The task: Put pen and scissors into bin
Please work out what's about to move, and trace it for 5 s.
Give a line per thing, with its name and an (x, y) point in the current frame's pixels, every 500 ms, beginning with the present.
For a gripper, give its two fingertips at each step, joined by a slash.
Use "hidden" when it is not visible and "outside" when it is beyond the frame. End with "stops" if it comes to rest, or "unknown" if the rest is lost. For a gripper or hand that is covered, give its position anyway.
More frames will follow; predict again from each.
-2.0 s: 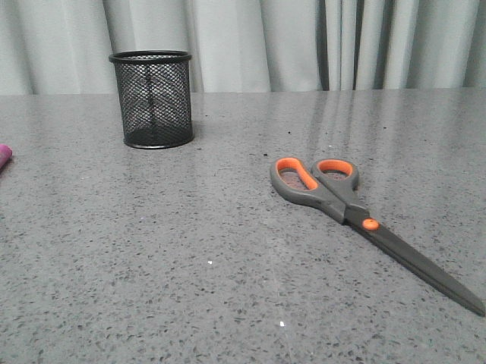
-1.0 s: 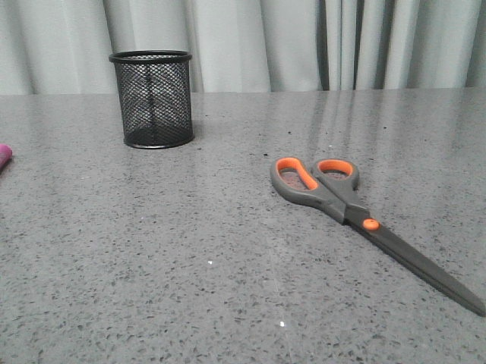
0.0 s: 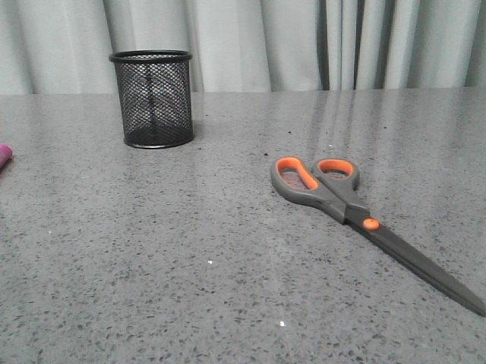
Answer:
pink pen: (4, 155) (4, 155) (7, 144) (14, 118) (22, 92) hidden (156, 24) (157, 55) (158, 71) (158, 86) (158, 86)
grey and orange scissors: (360, 218) (360, 218) (360, 218) (360, 218) (360, 218) (360, 218) (360, 218) (360, 218) (360, 218) (360, 218) (356, 203)
robot's left gripper: outside outside outside (3, 169)/(21, 166) (34, 69)/(42, 66) outside outside outside outside stops
robot's right gripper: outside outside outside outside outside outside outside outside outside (331, 95)/(374, 96) (308, 202)/(356, 190)

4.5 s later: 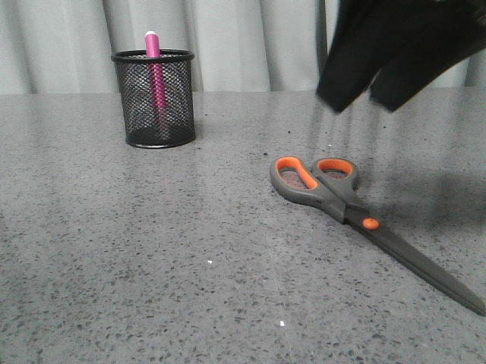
pink pen: (158, 86) (158, 86) (158, 86) (158, 86) (158, 86) (164, 83) (169, 78) (162, 83) stops
grey and orange scissors: (360, 218) (356, 203) (351, 188) (279, 64) (184, 11) (150, 35) (133, 56) (130, 60) stops
robot's right gripper: (331, 95)/(374, 96) (308, 202)/(356, 190) (325, 208)/(346, 201) outside outside (129, 4)/(147, 7) outside/(159, 8) outside outside stops

